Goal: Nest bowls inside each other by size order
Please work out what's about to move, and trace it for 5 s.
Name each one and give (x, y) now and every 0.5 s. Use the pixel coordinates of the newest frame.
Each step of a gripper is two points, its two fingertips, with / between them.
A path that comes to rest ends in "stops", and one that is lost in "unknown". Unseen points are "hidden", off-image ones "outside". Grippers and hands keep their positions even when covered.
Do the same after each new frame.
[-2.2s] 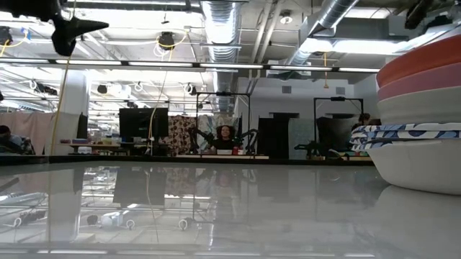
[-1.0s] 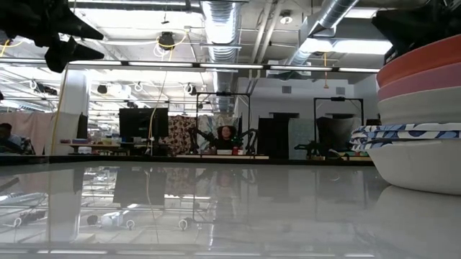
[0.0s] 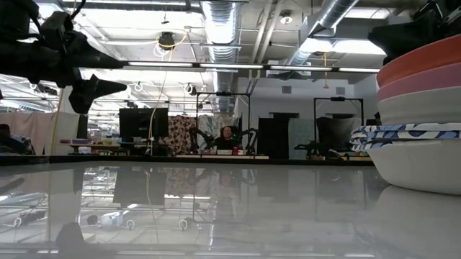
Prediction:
robot's left gripper: (125, 86)/(122, 66) (121, 77)/(115, 57) (119, 76)/(113, 55) (117, 74)/(107, 52) (117, 74)/(106, 51) stops
robot's right gripper: (371, 32)/(367, 37) (369, 42)/(365, 47) (361, 67)/(358, 70) stops

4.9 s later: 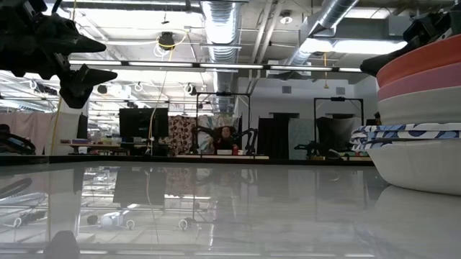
robot's left gripper: (114, 74)/(103, 50) (114, 75)/(104, 49) (114, 73)/(104, 47) (117, 75)/(109, 51) (117, 75)/(109, 52) (118, 73)/(108, 53) (118, 72)/(107, 55) (118, 74)/(108, 53) (116, 77)/(109, 50) stops

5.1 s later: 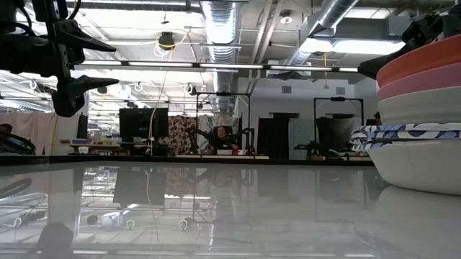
robot's left gripper: (117, 79)/(114, 51) (120, 80)/(118, 58) (120, 81)/(120, 60) (120, 81)/(120, 59) (120, 81)/(119, 59) (119, 83)/(122, 67) (117, 84)/(121, 72) (117, 84)/(122, 75) stops

